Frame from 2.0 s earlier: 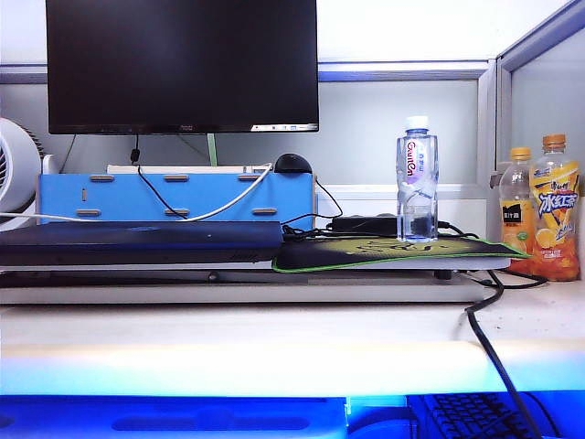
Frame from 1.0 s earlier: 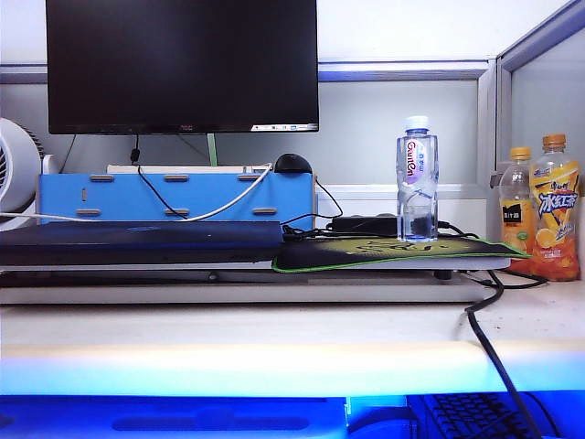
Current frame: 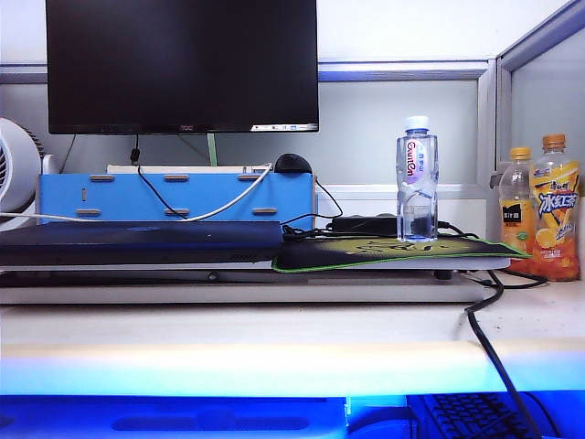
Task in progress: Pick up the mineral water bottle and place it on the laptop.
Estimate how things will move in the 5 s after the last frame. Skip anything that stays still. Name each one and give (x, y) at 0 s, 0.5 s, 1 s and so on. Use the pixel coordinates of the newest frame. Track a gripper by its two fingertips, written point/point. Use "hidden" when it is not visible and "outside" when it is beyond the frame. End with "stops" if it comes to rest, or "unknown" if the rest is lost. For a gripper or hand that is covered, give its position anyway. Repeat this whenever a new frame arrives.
robot's right gripper: outside outside outside outside outside outside outside outside (547, 99)/(548, 99) (467, 62)/(468, 63) (448, 143)/(448, 143)

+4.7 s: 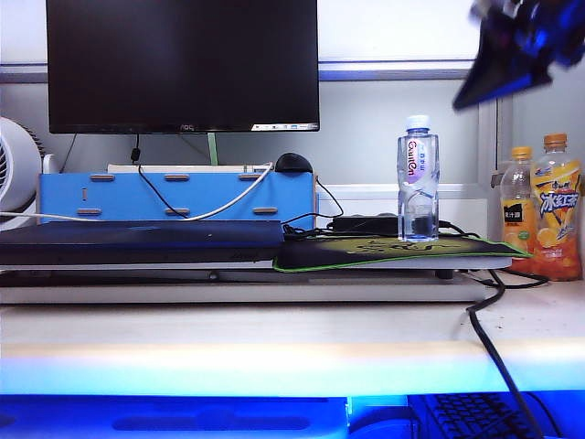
robot's right gripper: (457, 110)/(458, 110) (435, 119)/(436, 119) (435, 120)/(436, 120) (414, 145)/(457, 147) (406, 168)/(448, 167) (395, 157)/(435, 156) (399, 184)/(440, 180) (408, 184)/(450, 176) (413, 178)/(455, 168) (406, 176)/(448, 166) (399, 169)/(442, 161)

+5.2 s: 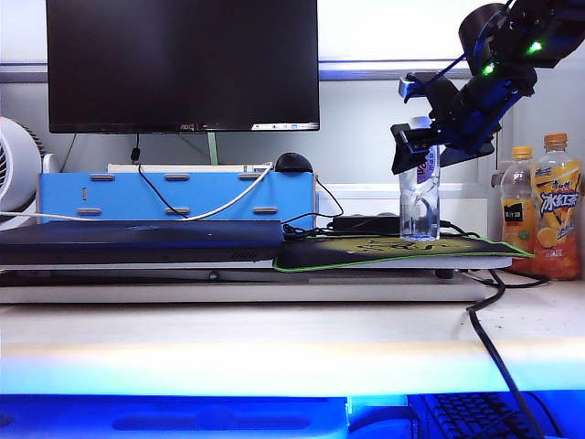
clear mineral water bottle: (420, 181) (418, 181) (418, 181) (420, 179) (419, 145) (389, 122) (313, 114) (242, 100) (207, 84) (193, 106) (183, 137)
robot's right gripper: (395, 171)/(437, 166) (407, 169)/(424, 167) (408, 170)/(423, 168) (409, 166)/(424, 165) (409, 133)/(424, 132) (381, 109)/(396, 111) (306, 101)/(322, 104) (234, 82)/(251, 86) (194, 56)/(213, 64) (175, 77)/(195, 85) (168, 119)/(188, 124)

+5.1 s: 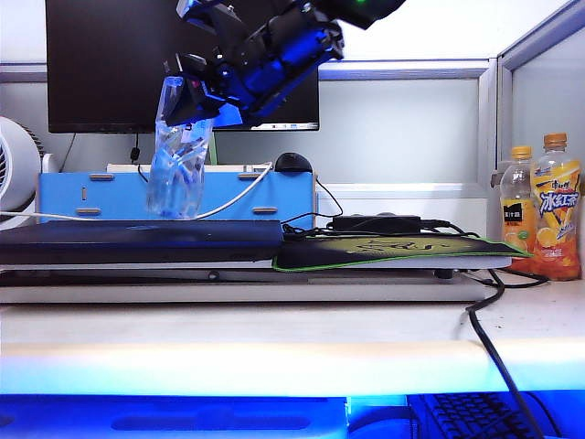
clear mineral water bottle: (181, 142) (177, 157) (175, 159) (174, 159) (176, 159) (185, 158) stops
robot's right gripper: (169, 119)/(188, 123) (166, 139)/(186, 142) (165, 144)/(184, 147) (165, 144)/(183, 148) (168, 146)/(187, 148) (178, 145)/(196, 146) (173, 146)/(201, 147) (167, 159)/(217, 161) (172, 133)/(223, 138) (228, 42)/(276, 56) outside

